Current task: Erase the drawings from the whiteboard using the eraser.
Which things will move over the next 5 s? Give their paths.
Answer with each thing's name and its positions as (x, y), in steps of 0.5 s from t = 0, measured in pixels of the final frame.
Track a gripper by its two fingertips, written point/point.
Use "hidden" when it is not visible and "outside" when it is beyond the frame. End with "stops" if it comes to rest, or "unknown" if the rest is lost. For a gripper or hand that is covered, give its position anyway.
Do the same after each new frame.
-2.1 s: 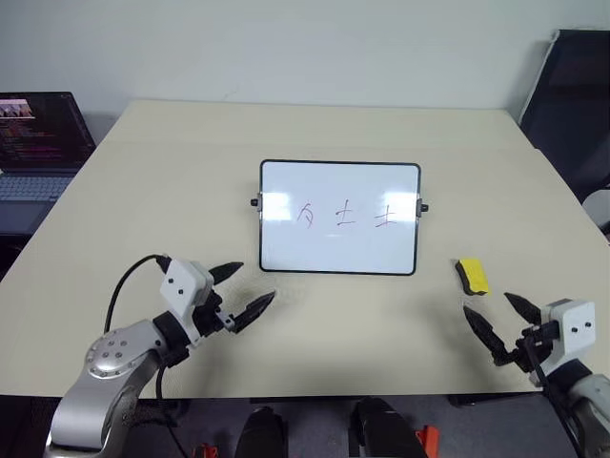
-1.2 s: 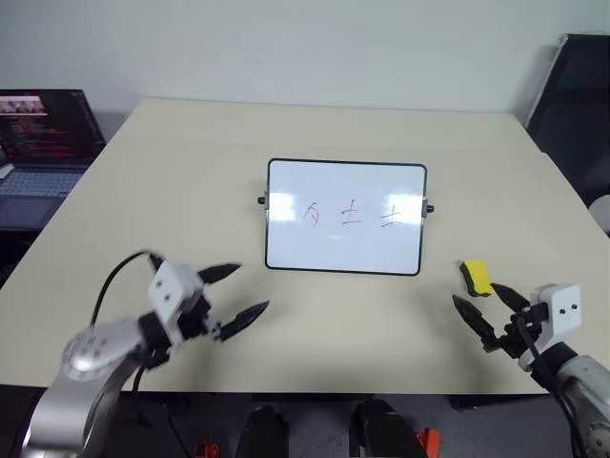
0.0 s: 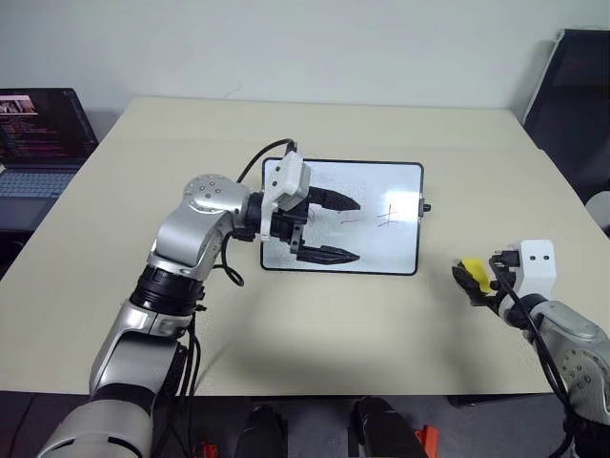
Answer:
yellow and black eraser: (473, 277) (473, 276) (468, 272) (447, 262) (416, 209) (397, 200) (392, 208) (384, 229) (395, 223) (396, 209) (399, 226)
left gripper: (361, 207)/(360, 258) (365, 216)/(363, 266) (343, 225)/(347, 270) (306, 225)/(326, 263) (313, 227)/(333, 265) (316, 230)/(335, 268) (316, 232)/(335, 270) stops
right gripper: (452, 266)/(492, 260) (456, 267)/(490, 263) (452, 262)/(478, 261) (428, 253)/(453, 250) (398, 205)/(421, 198) (382, 199)/(403, 190) (380, 209)/(399, 198) (373, 232)/(391, 220) (384, 226)/(403, 214) (386, 214)/(404, 202) (389, 230)/(408, 218)

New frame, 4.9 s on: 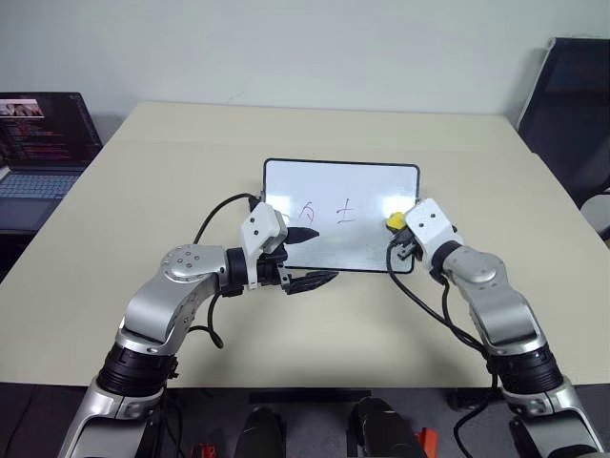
yellow and black eraser: (399, 225) (400, 235) (389, 242) (380, 256) (363, 226) (347, 212) (359, 200) (356, 221) (368, 207) (373, 219) (364, 239)
left gripper: (320, 234)/(339, 273) (308, 239)/(326, 275) (273, 230)/(299, 260) (273, 233)/(302, 260) (258, 238)/(288, 265) (258, 246)/(285, 276) (260, 254)/(286, 283) (262, 253)/(288, 282) (263, 254)/(289, 284) (259, 252)/(285, 281) (240, 231)/(266, 262)
right gripper: (389, 229)/(408, 217) (388, 238)/(408, 225) (367, 238)/(388, 226) (357, 254)/(380, 242) (341, 224)/(362, 212) (336, 218)/(353, 202) (351, 207)/(367, 193) (347, 228)/(363, 212) (360, 214)/(376, 199) (363, 225)/(380, 210) (344, 240)/(364, 226)

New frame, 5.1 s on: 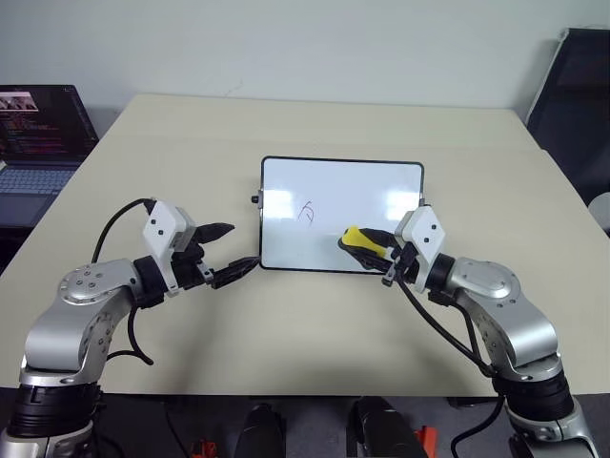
yellow and black eraser: (362, 243) (347, 243) (349, 233) (337, 218) (315, 199) (311, 209) (318, 227) (324, 210) (336, 205) (385, 240) (448, 269)
left gripper: (235, 226)/(261, 258) (231, 232)/(258, 262) (231, 231)/(258, 260) (240, 237)/(265, 268) (254, 250)/(275, 283) (251, 257)/(271, 291) (251, 259)/(270, 294) (254, 255)/(274, 290) (253, 253)/(275, 287) (261, 240)/(283, 275) (327, 228)/(336, 274)
right gripper: (339, 243)/(359, 229) (324, 243)/(345, 229) (327, 233)/(347, 219) (319, 220)/(337, 206) (305, 205)/(321, 191) (305, 219)/(316, 199) (312, 236)/(322, 217) (319, 219)/(329, 201) (328, 213)/(341, 195) (365, 239)/(386, 226) (432, 263)/(454, 256)

